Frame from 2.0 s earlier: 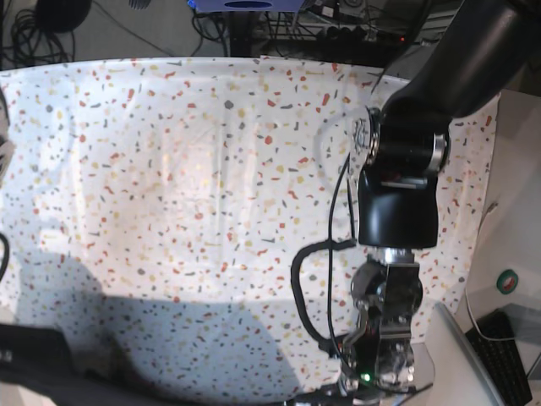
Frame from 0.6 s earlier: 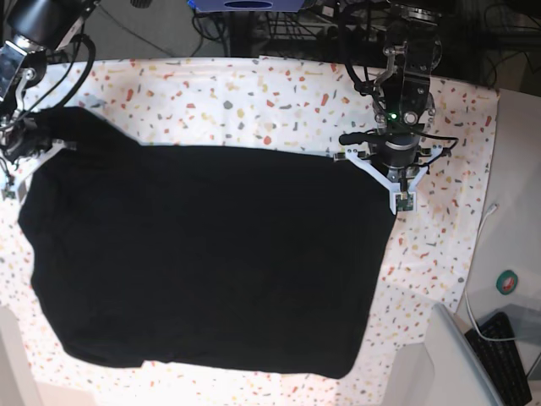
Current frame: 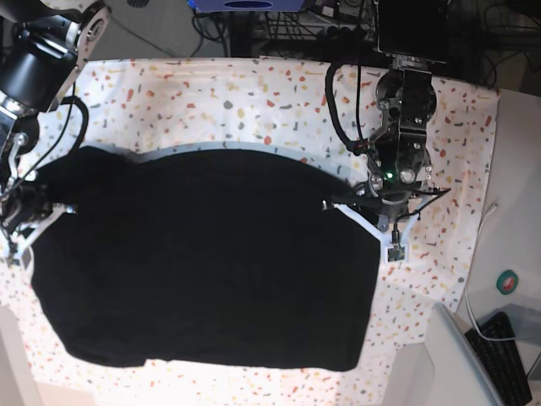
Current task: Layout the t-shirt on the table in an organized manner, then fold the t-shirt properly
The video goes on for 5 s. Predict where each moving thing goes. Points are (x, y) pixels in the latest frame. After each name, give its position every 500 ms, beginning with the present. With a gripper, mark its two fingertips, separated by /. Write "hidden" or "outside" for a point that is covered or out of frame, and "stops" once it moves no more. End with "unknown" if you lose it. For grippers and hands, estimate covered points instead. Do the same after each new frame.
black t-shirt: (199, 256) (201, 276) (204, 283) (205, 285) (206, 287) (206, 287) (206, 287) (206, 287) (210, 285) (214, 282) (219, 279)
robot's left gripper: (376, 219)/(376, 219) (380, 242)/(379, 242) (392, 244)/(392, 244) (389, 250)/(388, 250) (384, 263)/(383, 263) (405, 281)/(363, 296) (419, 191)/(389, 215) (395, 227)/(380, 240) (397, 225)/(395, 226) (402, 224)/(401, 225) (406, 216)/(405, 217)
robot's right gripper: (48, 218)/(47, 218) (50, 251)/(49, 251) (53, 260)/(52, 259) (58, 268)/(57, 267) (62, 281)/(61, 281) (58, 304)/(38, 295) (34, 218)/(19, 205) (41, 197)/(35, 178) (41, 214)/(38, 195) (28, 208)/(27, 202) (31, 203)/(31, 202)

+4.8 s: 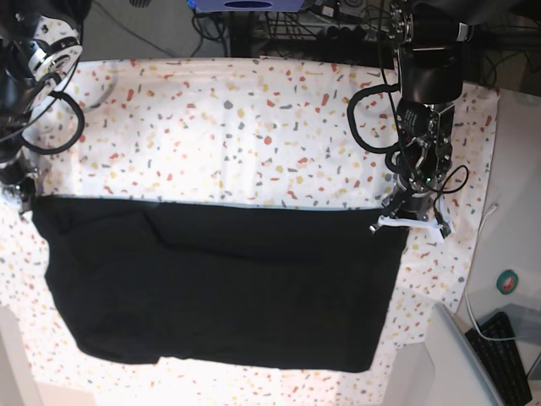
black t-shirt: (217, 281) (221, 277) (213, 268) (205, 259) (195, 261) (151, 347) (155, 340) (184, 256) (198, 209) (200, 196) (201, 188)
robot's left gripper: (406, 220)/(404, 221) (407, 213)/(405, 214) (407, 212)/(405, 213) (399, 170)/(397, 171) (394, 262)/(392, 263) outside (347, 394)/(345, 395) (364, 190)/(362, 191) (400, 146)/(398, 147) (404, 127)/(403, 128) (404, 126)/(402, 126)
robot's right gripper: (24, 210)/(24, 209) (57, 204)/(54, 180) (51, 212)/(50, 200) (10, 176)/(10, 175) outside outside outside (4, 176)/(4, 176) (17, 136)/(16, 135) (27, 107)/(27, 107) (27, 105)/(27, 104)

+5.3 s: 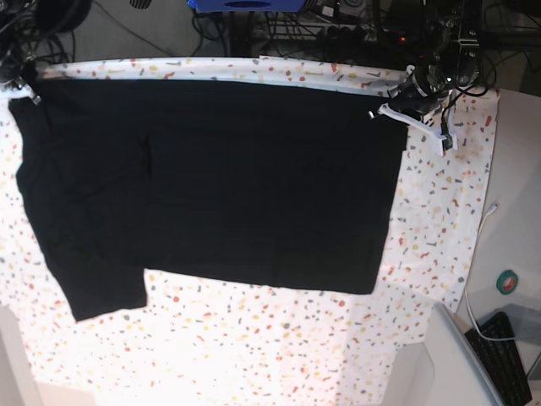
black t-shirt: (201, 185) (201, 185) (201, 185) (201, 185) (201, 185) (205, 183) (211, 181) stops
robot's left gripper: (404, 121)/(402, 121) (420, 114)/(403, 122) (483, 120)/(463, 137) (473, 157)/(450, 168) stops
robot's right gripper: (25, 101)/(25, 100) (35, 103)/(25, 90) outside (32, 244)/(18, 232) (29, 227)/(15, 217) (40, 224)/(39, 223) (56, 186)/(55, 185) (54, 219)/(40, 203) (51, 229)/(41, 211) (48, 224)/(47, 223) (43, 237)/(43, 236)

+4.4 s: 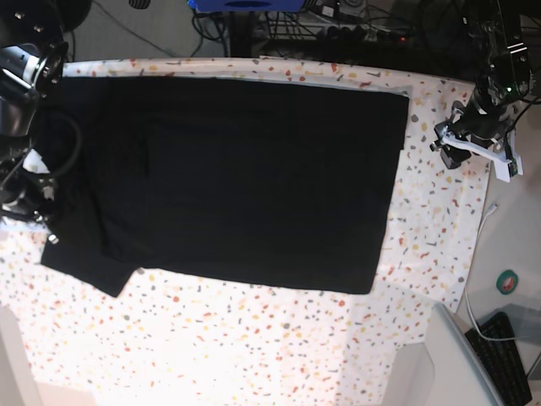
black t-shirt: (213, 180) (213, 180) (213, 180) (213, 180) (213, 180) (213, 180) (213, 180) (213, 180) (214, 179) (218, 173) (224, 163)
robot's left gripper: (474, 153)/(451, 165) (474, 154)/(451, 165) (444, 221)/(419, 229) (402, 225)/(377, 234) (399, 228)/(399, 228) (412, 238)/(401, 242) (405, 236)/(371, 244) (387, 241)/(355, 252) (375, 235)/(372, 236) (392, 216)/(390, 216) (393, 186)/(392, 186)
robot's right gripper: (50, 227)/(46, 219) (46, 229)/(46, 229) (50, 254)/(50, 254) (48, 255)/(48, 254) (48, 254)/(48, 253) (50, 252)/(50, 252) (49, 247)/(49, 247) stops

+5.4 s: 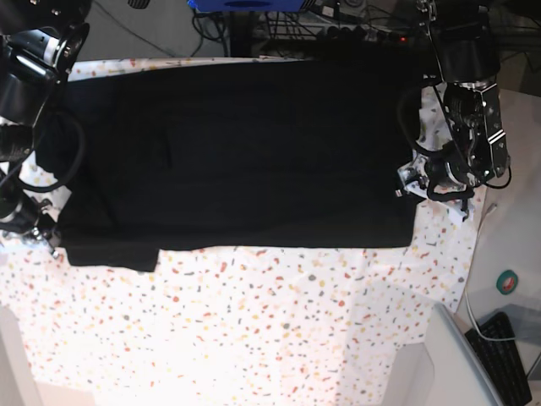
black t-shirt: (228, 157) (228, 157) (228, 157) (228, 157) (228, 160) (225, 168) (222, 173) (221, 172) (219, 171) (219, 167) (218, 156)
robot's left gripper: (425, 177)/(400, 190) (437, 243)/(407, 259) (430, 238)/(400, 253) (412, 243)/(392, 250) (394, 260)/(392, 261) (396, 283)/(395, 284) (389, 276)/(388, 276) (394, 274)/(393, 275) (399, 265)/(397, 265) (394, 247)/(393, 247) (406, 237)/(404, 237)
robot's right gripper: (50, 248)/(49, 248) (50, 248)/(50, 248) (50, 248)/(50, 248) (50, 248)/(50, 248) (45, 238)/(44, 237) (49, 280)/(49, 280) (52, 264)/(51, 264) (64, 284)/(63, 284) (60, 278)/(60, 278) (54, 254)/(54, 254) (44, 236)/(44, 236)

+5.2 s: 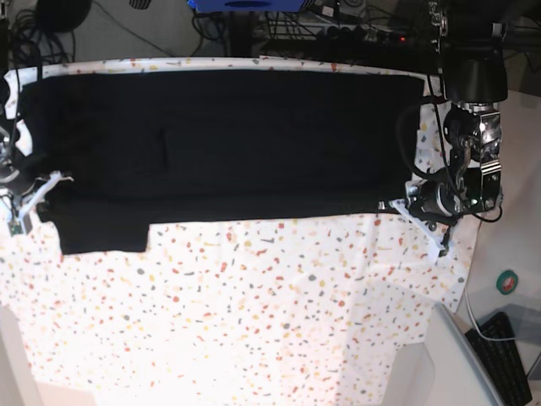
black t-shirt: (217, 149) (216, 141) (218, 138) (219, 135) (220, 133) (221, 133) (221, 133) (221, 133) (223, 132) (228, 131) (228, 131)
robot's left gripper: (403, 211)/(402, 211) (404, 201)/(403, 201) (408, 202)/(407, 202) (417, 200)/(416, 200) (415, 177)/(414, 178) (456, 181)/(416, 191) (531, 147)/(497, 162) (529, 117)/(493, 123) (520, 116)/(500, 118) (519, 118)/(500, 121) (489, 128)/(469, 126)
robot's right gripper: (48, 215)/(47, 215) (34, 200)/(34, 200) (38, 202)/(38, 202) (27, 190)/(27, 190) (37, 170)/(36, 170) (37, 195)/(15, 188) (68, 231)/(46, 227) (62, 224)/(61, 224) (52, 224)/(51, 224) (69, 170)/(68, 170) (60, 156)/(52, 155)

